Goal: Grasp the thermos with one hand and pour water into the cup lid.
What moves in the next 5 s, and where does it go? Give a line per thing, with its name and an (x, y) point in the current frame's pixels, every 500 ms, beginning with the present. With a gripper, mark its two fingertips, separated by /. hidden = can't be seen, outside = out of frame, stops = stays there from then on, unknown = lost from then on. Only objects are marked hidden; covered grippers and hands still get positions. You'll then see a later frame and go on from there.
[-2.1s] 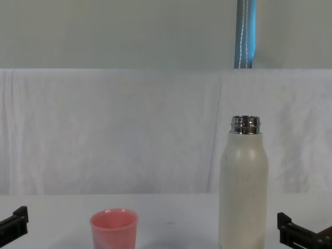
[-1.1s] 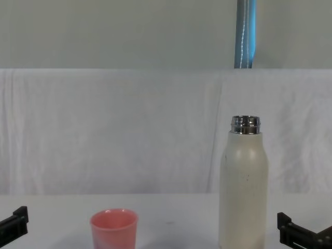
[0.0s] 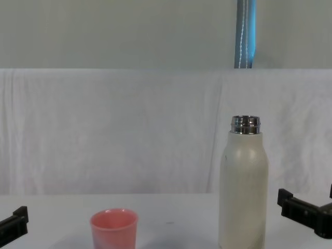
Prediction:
robot's right gripper: (281, 188)/(331, 186) (267, 165)/(314, 161) (245, 159)/(288, 153) (233, 158)/(275, 152) (225, 159)/(266, 154) (224, 164)/(265, 160) (221, 173)/(261, 168) (218, 176)/(258, 171) stops

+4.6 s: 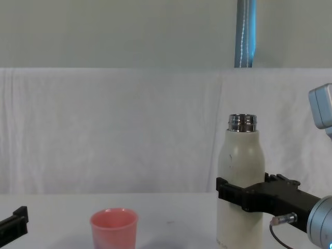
cream thermos bottle: (241, 185) (241, 185) (231, 171) (212, 150) (208, 152) (206, 162) (203, 172) (194, 172) (184, 171) (178, 170) (176, 169)
robot's right gripper: (219, 178)/(256, 173) (219, 177)/(256, 173) (213, 164)/(250, 157) (188, 148)/(220, 126) (185, 156)/(212, 125) (187, 173)/(207, 134) (188, 186)/(204, 146) (179, 188)/(192, 147) (172, 189)/(182, 147) (162, 192)/(171, 149) (161, 190)/(168, 147)

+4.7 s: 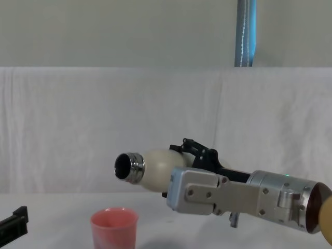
cream thermos bottle: (175, 170) (176, 168) (178, 167) (180, 167) (182, 167) (184, 167) (185, 167) (185, 168) (184, 168) stops
robot's right gripper: (160, 191)/(169, 148) (161, 189)/(168, 146) (165, 187)/(171, 145) (167, 187)/(172, 145) (170, 187)/(173, 145) (173, 187)/(176, 145) (174, 188)/(176, 147) (173, 189)/(176, 147) (172, 188)/(174, 146) (172, 189)/(175, 147) (171, 190)/(173, 148)

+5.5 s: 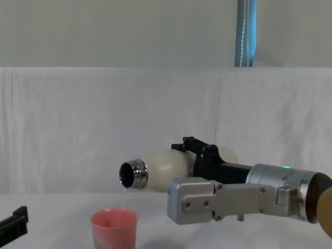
cream thermos bottle: (180, 168) (177, 170) (179, 163) (199, 152) (220, 153) (235, 163) (244, 168) (253, 173) (254, 175) (255, 178) (255, 180)
robot's right gripper: (169, 189)/(171, 147) (164, 190)/(170, 147) (158, 178)/(176, 137) (174, 151)/(203, 123) (204, 144)/(237, 131) (212, 150)/(247, 142) (223, 155)/(258, 150) (232, 157)/(267, 153) (234, 160)/(271, 156) (236, 162)/(272, 159) (235, 166)/(271, 163)

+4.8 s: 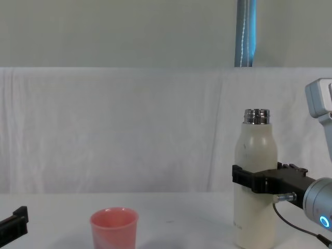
robot's right gripper: (235, 165)/(272, 162) (234, 166)/(270, 163) (233, 166)/(271, 163) (233, 166)/(271, 163) (234, 168)/(272, 166) (237, 170)/(275, 169) (235, 173)/(274, 171) (247, 179)/(286, 177) (255, 177)/(295, 174) (260, 174)/(303, 172) (256, 176)/(299, 173)

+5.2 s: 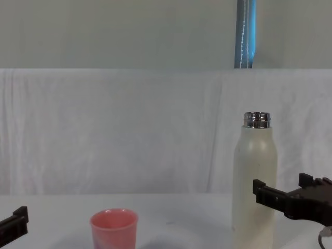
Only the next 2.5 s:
robot's right gripper: (255, 179)/(299, 175) (254, 189)/(300, 184) (253, 201)/(298, 194) stops

